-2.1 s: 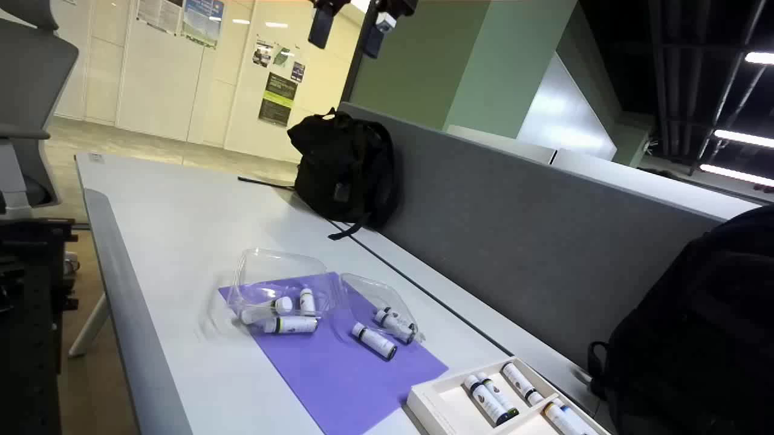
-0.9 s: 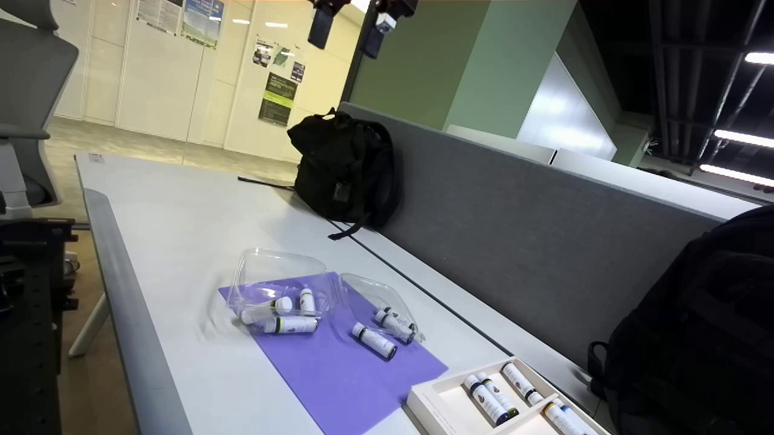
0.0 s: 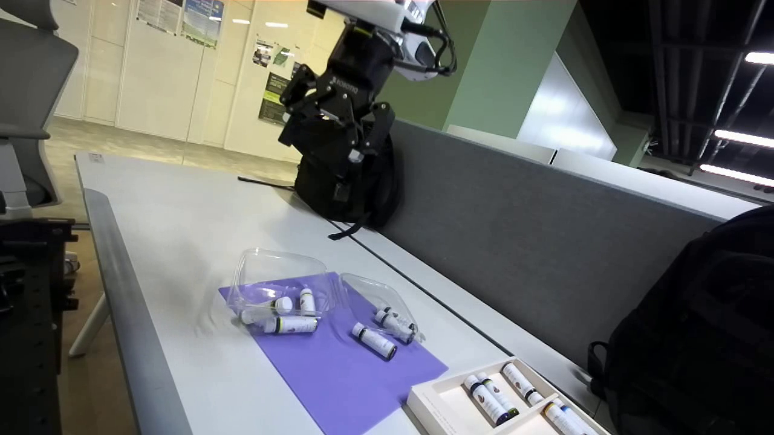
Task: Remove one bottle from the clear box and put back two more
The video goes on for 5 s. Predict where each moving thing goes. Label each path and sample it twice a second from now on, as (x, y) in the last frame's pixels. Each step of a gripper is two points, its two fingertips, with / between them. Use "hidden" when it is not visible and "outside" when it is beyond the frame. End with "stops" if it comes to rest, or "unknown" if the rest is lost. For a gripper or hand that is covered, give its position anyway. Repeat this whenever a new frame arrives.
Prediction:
small white-labelled bottle: (266, 311) (266, 311) (266, 311) (266, 311) (266, 311) (266, 311) (266, 310) (272, 299) (277, 292) stops
gripper: (338, 175)/(287, 146) (310, 223)/(263, 189) (308, 227)/(261, 192) (316, 249)/(268, 218) (317, 279)/(270, 249) (314, 304)/(268, 271) (311, 308)/(267, 275) (297, 292)/(256, 258) (295, 292)/(256, 258) (298, 290)/(271, 255) (286, 295)/(272, 263)

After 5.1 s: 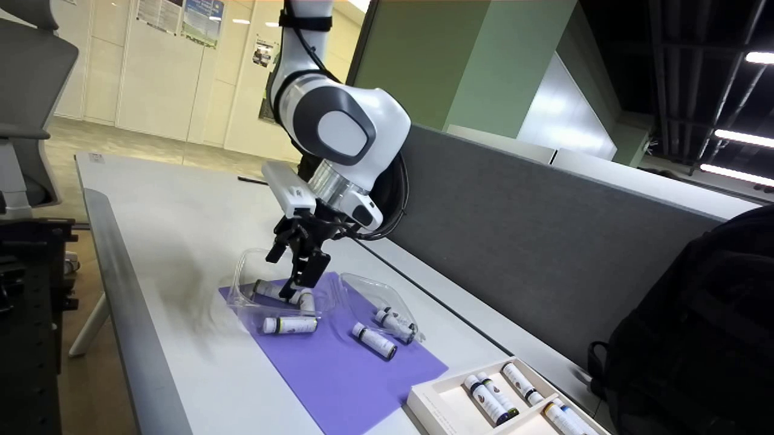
small white-labelled bottle: (277, 292) (277, 292) (276, 292) (274, 290) (287, 284) (307, 276) (358, 332) (360, 361) (354, 385) stops
gripper: (285, 296)/(271, 263) (285, 300)/(272, 267) (286, 313)/(276, 284) (281, 303)/(277, 291) (276, 291)/(272, 280) (315, 285)/(309, 275) (380, 349)/(369, 334) (378, 380)/(366, 365) (366, 399)/(349, 380) (391, 368)/(354, 333) (403, 362)/(364, 326)

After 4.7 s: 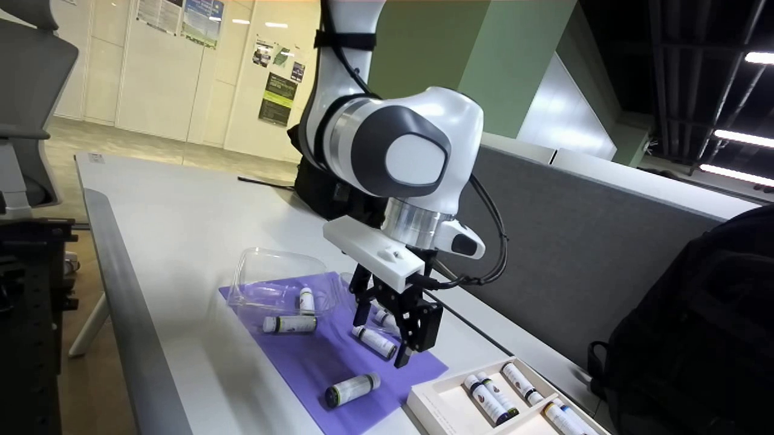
gripper: (400, 363)/(361, 327) (403, 362)/(364, 326) (421, 368)/(377, 333) (441, 387)/(392, 351) (423, 383)/(379, 349) (414, 362)/(380, 327) (413, 359)/(382, 322) (413, 376)/(392, 333) (390, 358)/(388, 318) (389, 357)/(390, 317) (392, 353)/(407, 314)

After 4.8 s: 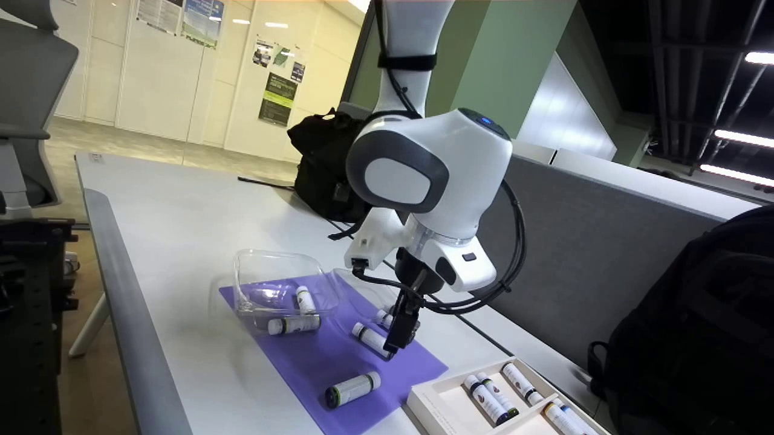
small white-labelled bottle: (375, 341) (375, 341) (375, 341) (375, 341) (375, 341) (375, 341) (374, 340) (376, 340) (381, 327) (352, 296) (304, 286)
gripper: (391, 350)/(401, 311) (391, 380)/(411, 339) (391, 394)/(414, 353) (383, 379)/(404, 343) (370, 370)/(392, 337) (369, 369)/(389, 338) (372, 358)/(381, 344) (375, 355)/(382, 345) (391, 348)/(395, 336) (359, 307)/(360, 296) (308, 293)/(308, 283)

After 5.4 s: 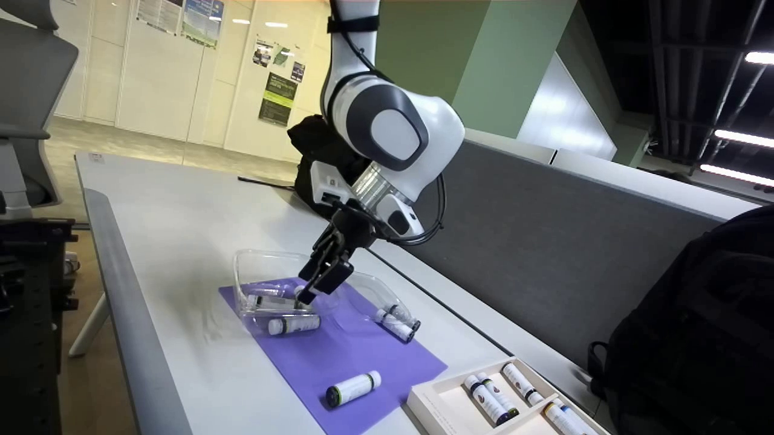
gripper: (304, 301)/(304, 279) (356, 311)/(357, 278) (401, 334)/(416, 298) (405, 359)/(434, 331) (391, 356)/(425, 337) (381, 346)/(414, 331) (369, 340)/(401, 328) (370, 347)/(401, 335) (370, 351)/(401, 338) (357, 342)/(386, 330) (353, 324)/(379, 311)

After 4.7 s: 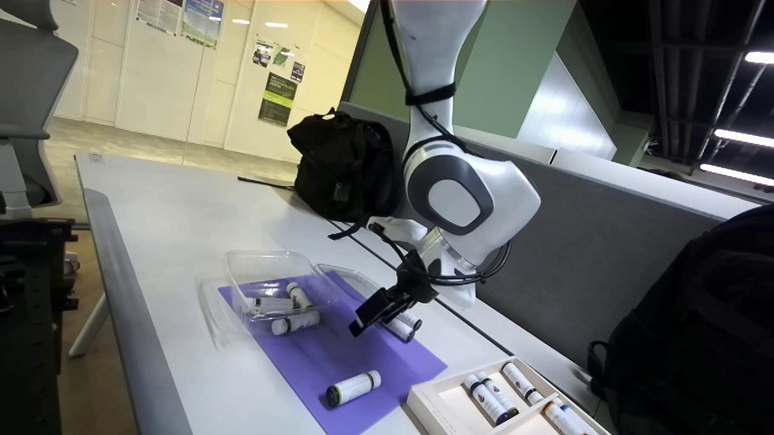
gripper: (354, 334)/(382, 322) (359, 327)/(385, 313) (381, 338)/(405, 320) (393, 340)/(413, 318) (391, 343)/(409, 320) (391, 344)/(408, 321) (393, 345)/(410, 321) (397, 340)/(408, 323) (397, 338)/(400, 334) (398, 338)/(398, 337) (386, 344)/(394, 332)

